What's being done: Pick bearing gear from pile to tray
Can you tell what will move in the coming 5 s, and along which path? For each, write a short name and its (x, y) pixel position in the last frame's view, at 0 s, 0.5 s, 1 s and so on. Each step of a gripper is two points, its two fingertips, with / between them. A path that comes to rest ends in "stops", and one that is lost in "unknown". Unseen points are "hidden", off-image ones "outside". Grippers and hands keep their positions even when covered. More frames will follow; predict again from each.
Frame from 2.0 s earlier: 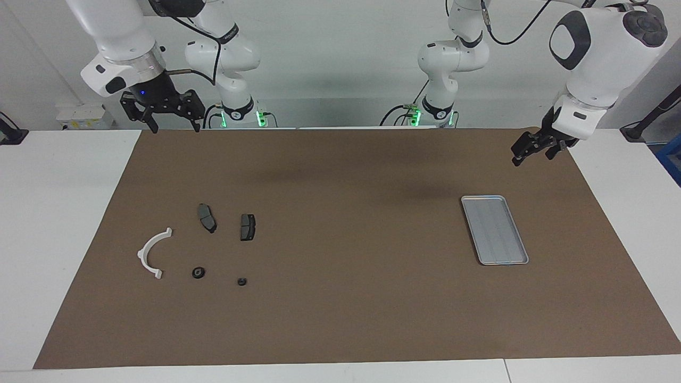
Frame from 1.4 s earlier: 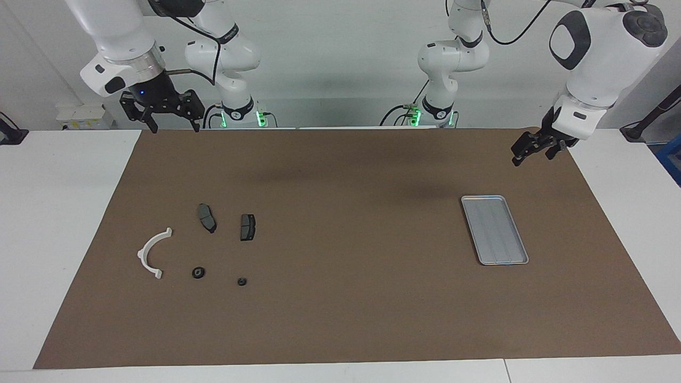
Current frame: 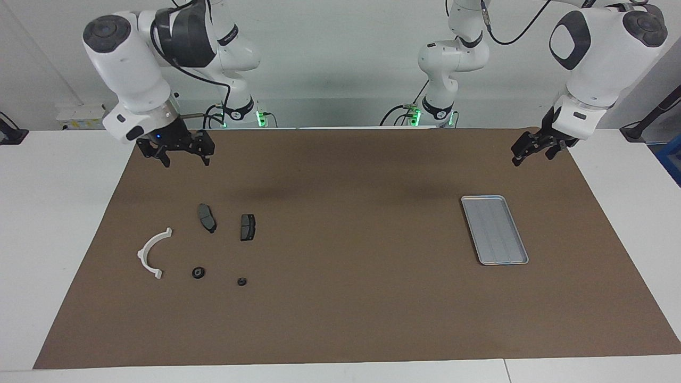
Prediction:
small black bearing gear: (242, 282) (242, 282) (242, 282) (242, 282) (242, 282) (242, 282) (242, 282) (242, 282) (242, 282) (242, 282) (257, 246)
robot's right gripper: (170, 165)/(206, 163) (202, 222)/(235, 223) (219, 248)/(249, 252) (226, 264)/(255, 269) (224, 273)/(255, 278) (223, 277)/(251, 282) (227, 278)/(251, 283) (229, 281)/(245, 284) (233, 283)/(241, 285) (233, 283)/(241, 285) (231, 258)/(239, 260)

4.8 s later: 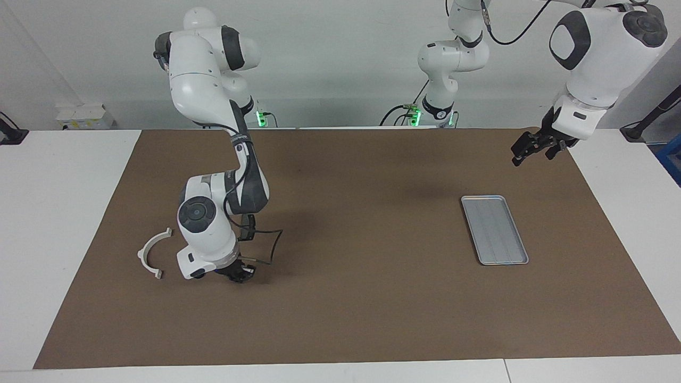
small black bearing gear: (242, 279) (272, 213) (333, 186) (370, 197) (373, 218) stops
robot's left gripper: (518, 163)/(549, 156) (518, 163)/(549, 156) (518, 163)/(549, 156) (518, 163)/(549, 156) (518, 163)/(549, 156) (518, 163)/(549, 156) (518, 163)/(549, 156) (502, 169)/(533, 163) (405, 201)/(433, 192) (362, 228)/(387, 217) (357, 226)/(381, 216)
robot's right gripper: (233, 278)/(241, 280) (254, 214)/(263, 216) (337, 168)/(345, 171) (364, 198)/(371, 202) (368, 220)/(374, 224) (362, 217)/(375, 225) (322, 210)/(350, 225) (207, 212)/(245, 212) (176, 239)/(211, 236) (180, 254)/(213, 253) (183, 265)/(214, 266)

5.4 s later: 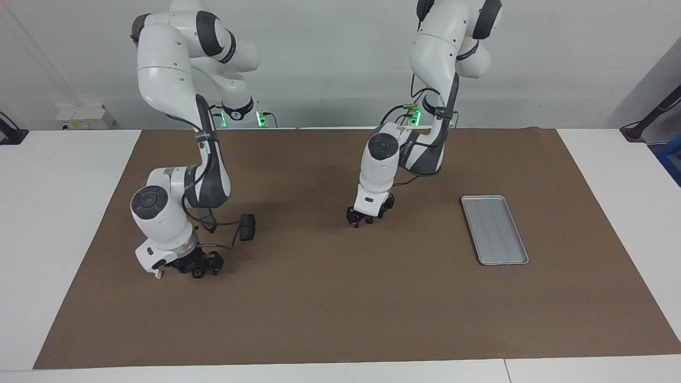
small black bearing gear: (369, 220) (370, 220) (404, 213) (475, 212) (488, 211) stops
larger black bearing gear: (198, 272) (198, 272) (198, 272) (196, 272) (203, 262) (212, 250) (221, 239) (282, 215) (337, 199) (359, 209) (360, 219)
robot's left gripper: (357, 226)/(378, 216) (366, 222)/(373, 220) (390, 217)/(397, 214) (478, 211)/(485, 210) (486, 212)/(493, 213) (485, 210)/(492, 210) (480, 208)/(495, 209) (482, 209)/(510, 210) (472, 213)/(500, 211) stops
robot's right gripper: (184, 271)/(215, 273) (182, 275)/(213, 277) (183, 274)/(209, 276) (190, 273)/(203, 275) (190, 272)/(203, 273) (191, 266)/(205, 268) (205, 243)/(220, 245) (280, 211)/(293, 217) (330, 197)/(342, 204) (354, 208)/(365, 215) (357, 219)/(367, 226)

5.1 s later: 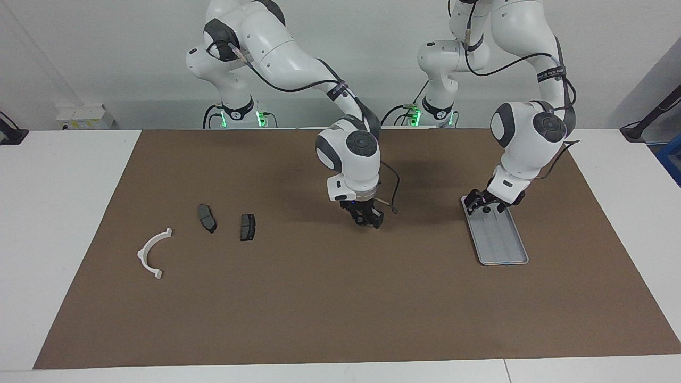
larger black bearing gear: (361, 221) (360, 222) (360, 222) (360, 222) (360, 222) (360, 222) (360, 223) (359, 224) (433, 222) (484, 227) (497, 233)
robot's left gripper: (471, 213)/(499, 210) (471, 213)/(498, 210) (451, 216)/(477, 211) (390, 212)/(415, 204) (349, 225)/(373, 216) (352, 227)/(371, 219) (348, 227)/(367, 219) (355, 227)/(364, 222) (426, 221)/(436, 217) (490, 225)/(502, 224) (493, 233)/(504, 233)
robot's right gripper: (356, 220)/(366, 226) (354, 221)/(367, 229) (340, 214)/(363, 230) (308, 216)/(335, 231) (275, 223)/(305, 234) (231, 227)/(266, 230) (185, 193)/(223, 191) (160, 150)/(200, 149) (163, 141)/(202, 141) stops

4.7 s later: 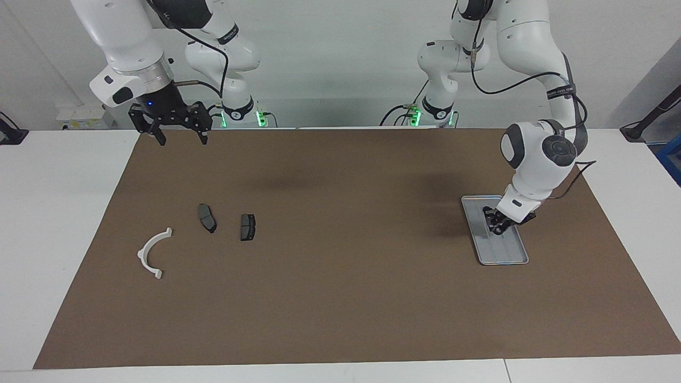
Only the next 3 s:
robot's left gripper: (492, 229)/(503, 228) (492, 234)/(503, 234) (487, 235)/(503, 234) (515, 193)/(546, 191) (529, 163)/(562, 161) (530, 157)/(565, 155) (529, 154)/(564, 153)

